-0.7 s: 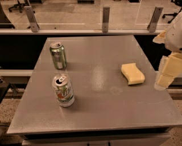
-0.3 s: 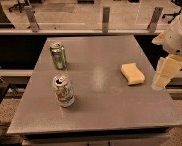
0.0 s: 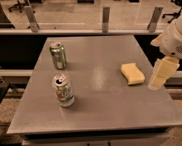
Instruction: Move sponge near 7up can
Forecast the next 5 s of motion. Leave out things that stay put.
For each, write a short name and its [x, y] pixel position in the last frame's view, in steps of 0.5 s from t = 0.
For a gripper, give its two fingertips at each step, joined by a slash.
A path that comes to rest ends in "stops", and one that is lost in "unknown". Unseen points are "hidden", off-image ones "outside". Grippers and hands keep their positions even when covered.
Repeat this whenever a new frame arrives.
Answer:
yellow sponge: [133, 74] [133, 74] [133, 74] [133, 74] [133, 74] [132, 74] [125, 74] [115, 76] [106, 82] [97, 88] [94, 92]
robot gripper: [153, 88]/[151, 44] [145, 87]/[147, 49] [142, 88]/[145, 54] [139, 90]/[143, 58] [137, 90]/[139, 64] [136, 85]/[136, 70] [129, 83]/[129, 72] [120, 85]/[120, 73] [113, 91]/[111, 79] [105, 98]/[104, 84] [103, 102]/[101, 86]

